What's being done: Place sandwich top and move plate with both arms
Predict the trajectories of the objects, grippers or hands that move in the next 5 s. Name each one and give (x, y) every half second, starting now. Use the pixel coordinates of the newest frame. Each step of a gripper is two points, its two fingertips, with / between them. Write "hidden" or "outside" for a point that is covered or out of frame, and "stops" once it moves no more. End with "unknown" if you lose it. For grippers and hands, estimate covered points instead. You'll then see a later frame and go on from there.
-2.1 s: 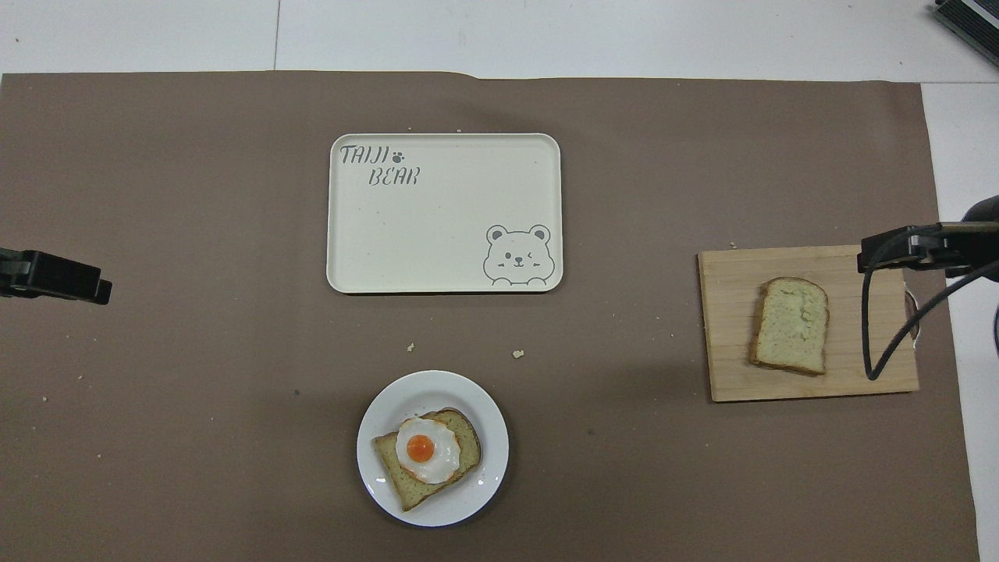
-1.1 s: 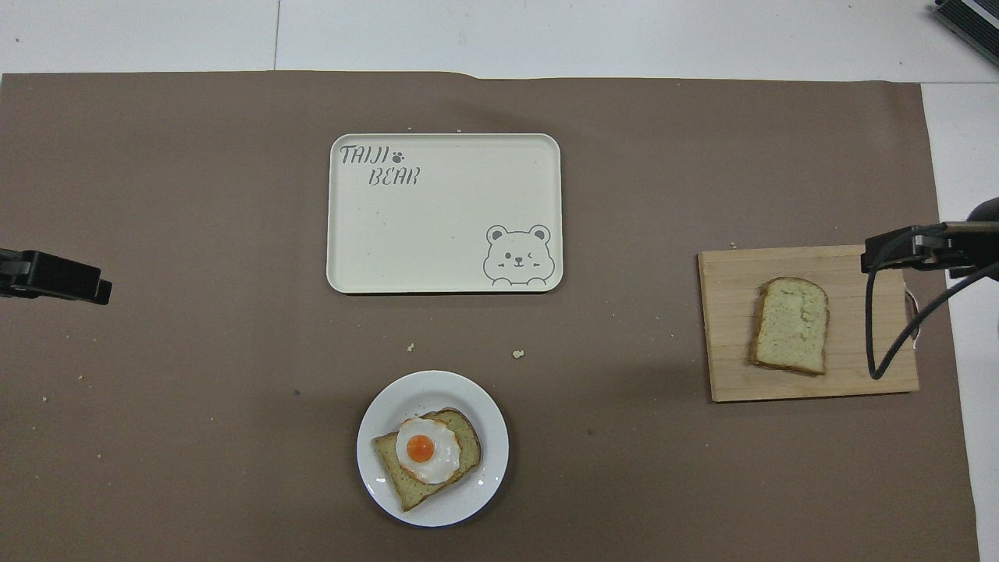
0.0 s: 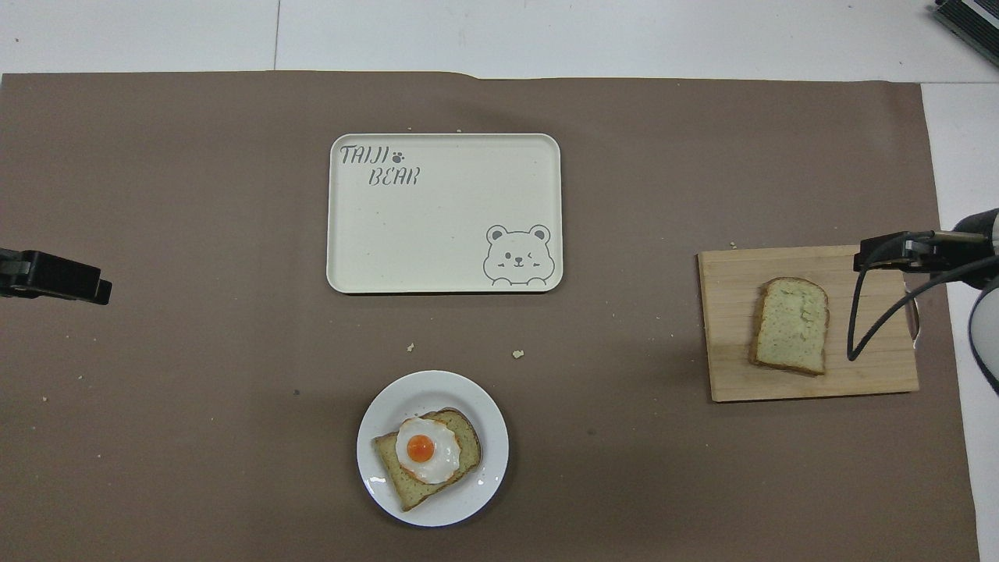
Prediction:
plain bread slice: (790, 326) (790, 326) (790, 326) (790, 326) (791, 325) (777, 321) (683, 332) (532, 376) (429, 424) (418, 433) (418, 434)
robot's right gripper: (931, 273)/(859, 262) (894, 304)/(838, 291) (869, 332)/(822, 318) (844, 332)/(808, 320) (817, 322)/(808, 319) (815, 315)/(810, 314) (712, 321)/(708, 321) (558, 367)/(554, 366) (457, 436)/(452, 435) (464, 435)/(438, 424) (486, 408)/(438, 388)

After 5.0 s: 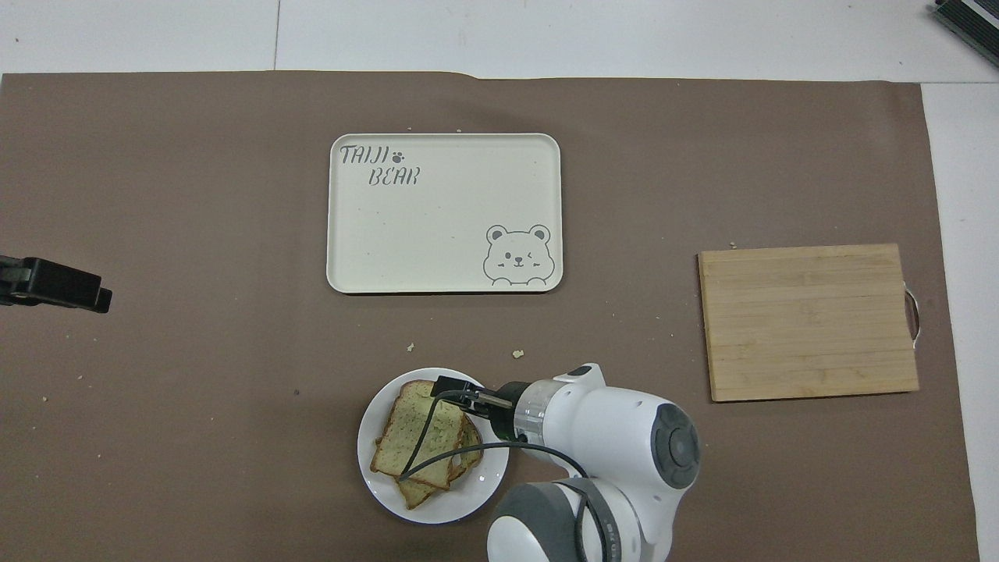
plain bread slice: (418, 434) (418, 434) (418, 434) (418, 434) (418, 434) (418, 434) (425, 434) (429, 437) (409, 391) (381, 279) (400, 183)
round white plate: (432, 445) (432, 445) (432, 445) (432, 445) (432, 445) (432, 445) (438, 445) (442, 446) (418, 402) (394, 292) (409, 194)
bread slice topped with egg: (429, 456) (429, 456) (429, 456) (429, 456) (429, 456) (429, 456) (433, 456) (437, 457) (414, 413) (395, 304) (408, 206)
robot's left gripper: (98, 302)/(9, 296) (164, 338)/(92, 336) (273, 381)/(227, 380) (314, 423)/(283, 418) (331, 443)/(315, 440) (361, 445)/(344, 443) (375, 454)/(366, 453) (377, 457)/(376, 457) (353, 416)/(352, 416) (329, 321)/(329, 322) (365, 220)/(364, 221)
robot's right gripper: (484, 410)/(436, 390) (534, 370)/(477, 360) (636, 328)/(570, 326) (790, 285)/(714, 289) (917, 296)/(833, 290) (963, 303)/(878, 295) (968, 292)/(882, 285) stops

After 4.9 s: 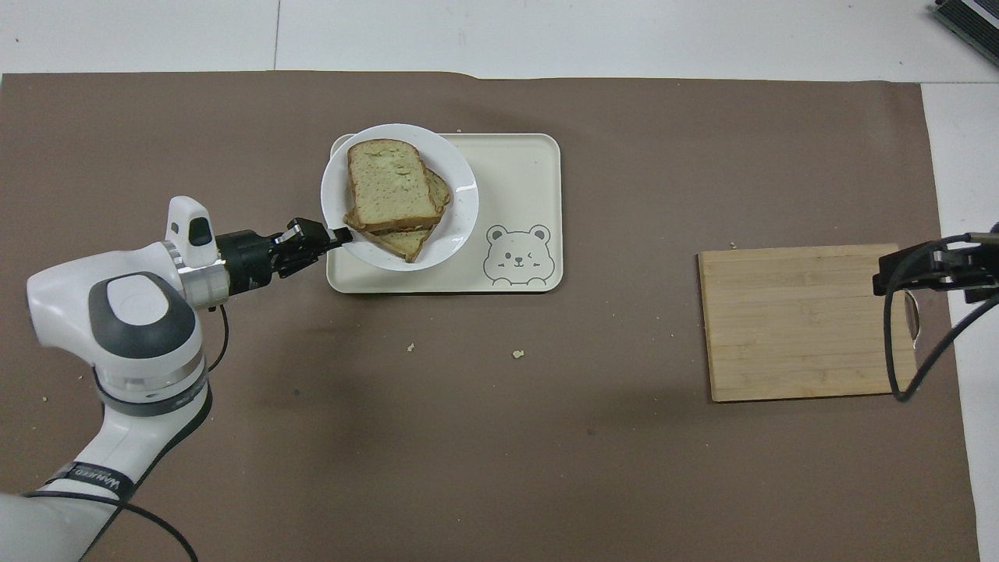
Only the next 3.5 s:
plain bread slice: (390, 186) (442, 172) stops
round white plate: (400, 197) (448, 183) stops
bread slice topped with egg: (400, 209) (446, 192) stops
robot's left gripper: (349, 229)/(348, 230) (402, 214)/(399, 218) (394, 187)/(371, 213) (339, 199)/(300, 211) (225, 214)/(165, 203) (124, 243)/(45, 221) (45, 295)/outside (20, 318)/outside

